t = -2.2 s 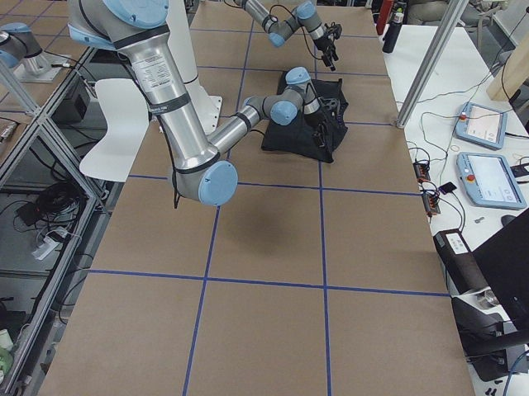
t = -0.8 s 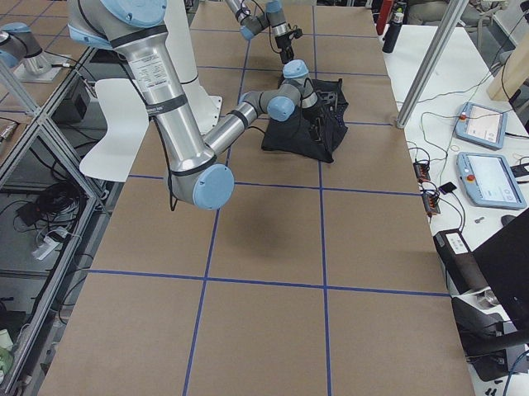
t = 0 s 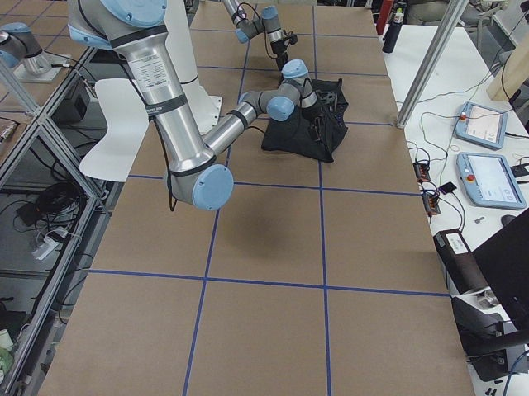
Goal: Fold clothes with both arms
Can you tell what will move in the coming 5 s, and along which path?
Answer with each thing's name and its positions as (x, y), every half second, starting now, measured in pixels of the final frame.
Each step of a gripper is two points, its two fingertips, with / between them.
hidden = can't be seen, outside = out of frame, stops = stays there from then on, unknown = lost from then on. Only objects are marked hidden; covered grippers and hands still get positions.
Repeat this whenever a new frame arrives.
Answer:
black garment: (306, 117) (306, 117) (305, 116) (304, 114) (310, 107) (319, 99) (325, 97) (331, 94) stops
robot's left gripper: (288, 74)/(285, 78) (288, 75)/(285, 78) (287, 77)/(286, 78) (286, 74)/(286, 74) (302, 64)/(302, 64) (335, 61)/(335, 61) (353, 57)/(352, 57) (352, 49)/(348, 56) (348, 44)/(342, 53) stops
robot's right gripper: (322, 126)/(320, 142) (321, 127)/(320, 143) (321, 127)/(320, 143) (321, 127)/(319, 142) (320, 126)/(319, 142) (320, 125)/(318, 141) (318, 123)/(316, 139) (325, 114)/(322, 129) (339, 108)/(334, 123) (336, 110)/(333, 123) (335, 112)/(332, 123)

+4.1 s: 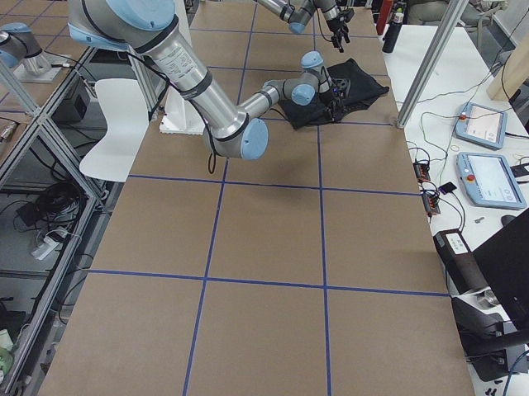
black garment: (332, 94) (332, 94) (332, 94) (332, 94) (332, 94) (332, 94) (329, 96) (324, 98) (320, 101) (315, 104) (310, 108)
robot's right gripper: (338, 108)/(334, 122) (336, 111)/(333, 123) (335, 113)/(332, 123) (337, 114)/(335, 123) (337, 116)/(336, 123) (336, 117)/(335, 122) (336, 118)/(336, 118) (329, 114)/(329, 114) (305, 119)/(305, 120) (289, 126)/(289, 126) (288, 127)/(287, 129)

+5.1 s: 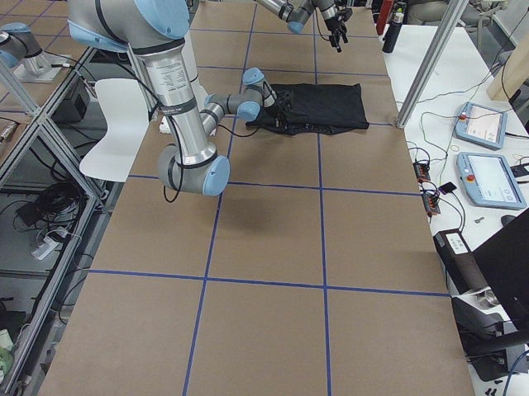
robot's right gripper: (288, 126)/(288, 130) (297, 112)/(295, 124) (305, 112)/(304, 122) (303, 117)/(302, 125) (301, 120)/(302, 127) (303, 124)/(305, 130) (298, 129)/(301, 135) (295, 114)/(295, 123) (283, 113)/(282, 122) (281, 122)/(279, 129) (276, 130)/(276, 137)

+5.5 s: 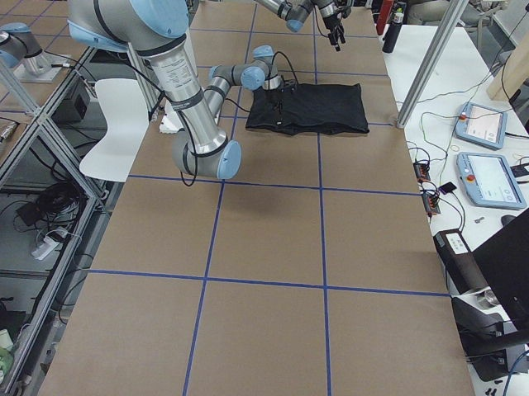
robot's left gripper: (343, 44)/(338, 52) (324, 46)/(320, 50) (293, 57)/(289, 60) (272, 69)/(269, 74) (265, 77)/(263, 82) (263, 84)/(261, 88) (260, 85)/(258, 89) stops
robot's right gripper: (282, 118)/(281, 128) (288, 102)/(286, 117) (289, 105)/(286, 120) (288, 108)/(286, 123) (288, 109)/(286, 124) (288, 109)/(285, 124) (288, 109)/(285, 124) (288, 108)/(285, 123) (288, 109)/(285, 124) (286, 112)/(282, 127) (289, 121)/(284, 135)

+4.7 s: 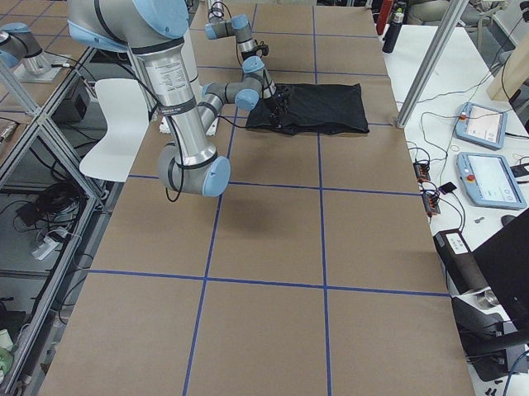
black garment: (308, 109) (308, 109) (308, 109) (308, 109) (308, 109) (308, 109) (307, 109) (305, 110) (303, 111) (293, 107) (290, 106)
robot's left gripper: (259, 87)/(259, 87) (259, 87)/(259, 87) (259, 87)/(259, 87) (259, 87)/(259, 87) (259, 87)/(259, 88) (259, 87)/(259, 87) (259, 87)/(259, 87) (258, 87)/(258, 87) (255, 83)/(255, 83) (247, 68)/(247, 68) (250, 61)/(250, 61)
robot's right gripper: (287, 115)/(282, 129) (291, 122)/(286, 135) (292, 122)/(288, 133) (289, 124)/(286, 133) (282, 121)/(279, 130) (275, 121)/(272, 130) (274, 123)/(273, 128) (270, 127)/(270, 127) (267, 123)/(267, 124) (257, 110)/(257, 110) (257, 106)/(257, 107)

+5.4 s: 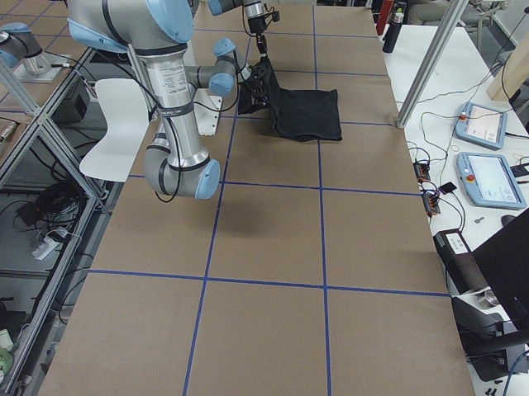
black garment: (294, 107) (300, 108) (304, 109) (308, 111) (312, 112) (315, 113) stops
robot's left gripper: (267, 63)/(267, 63) (286, 66)/(286, 66) (299, 64)/(299, 64) (311, 72)/(311, 72) (322, 79)/(322, 79) (325, 84)/(325, 84) (329, 82)/(329, 82) (330, 80)/(330, 81) (333, 73)/(333, 78) (335, 57)/(332, 67) (335, 56)/(331, 65)
robot's right gripper: (268, 106)/(268, 107) (282, 108)/(282, 109) (291, 107)/(291, 108) (303, 113)/(302, 113) (312, 119)/(312, 120) (317, 123)/(317, 123) (321, 124)/(321, 124) (322, 125)/(321, 126) (325, 112)/(320, 124) (318, 95)/(312, 109) (308, 94)/(304, 104)

